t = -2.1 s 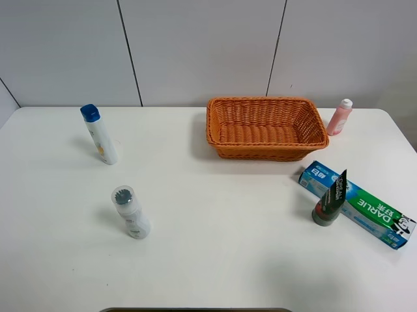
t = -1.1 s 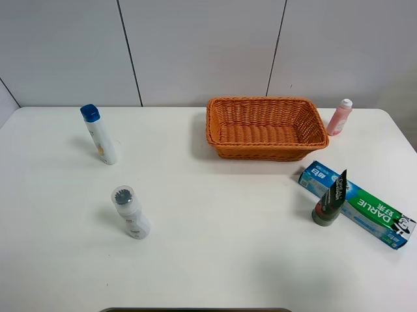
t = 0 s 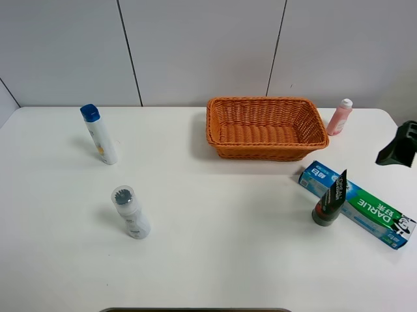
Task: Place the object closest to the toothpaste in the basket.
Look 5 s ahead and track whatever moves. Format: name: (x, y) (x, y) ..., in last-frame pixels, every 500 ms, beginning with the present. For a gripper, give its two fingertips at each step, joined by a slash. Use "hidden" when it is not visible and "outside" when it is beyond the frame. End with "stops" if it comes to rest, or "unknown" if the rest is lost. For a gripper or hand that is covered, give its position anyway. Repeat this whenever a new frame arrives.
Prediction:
black L'Oreal tube: (330, 200) (330, 200) (330, 200) (330, 200) (330, 200) (330, 200) (330, 201) (333, 194) (349, 160) (342, 121) (315, 103)
black robot gripper: (377, 162)/(416, 189) (335, 174)/(392, 197) (318, 183)/(372, 201) (308, 196)/(360, 210) (308, 201)/(355, 214) (319, 204)/(342, 210) (322, 205)/(338, 209) (325, 197)/(338, 202) (341, 162)/(349, 170) (338, 122)/(344, 128) (311, 104)/(318, 108)

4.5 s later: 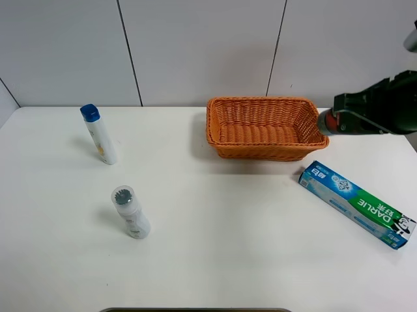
black L'Oreal tube: (343, 122) (316, 103) (290, 85) (272, 105) (265, 125) (265, 127) (263, 126) (259, 121) stops
black robot gripper: (339, 122)/(345, 129) (312, 105)/(319, 109) (285, 87)/(294, 89) (267, 109)/(276, 109) (259, 130)/(268, 130) (259, 132)/(268, 131) (257, 131)/(269, 129) (245, 123)/(276, 120) (251, 102)/(291, 99) (283, 49)/(337, 46) (320, 16)/(387, 12)

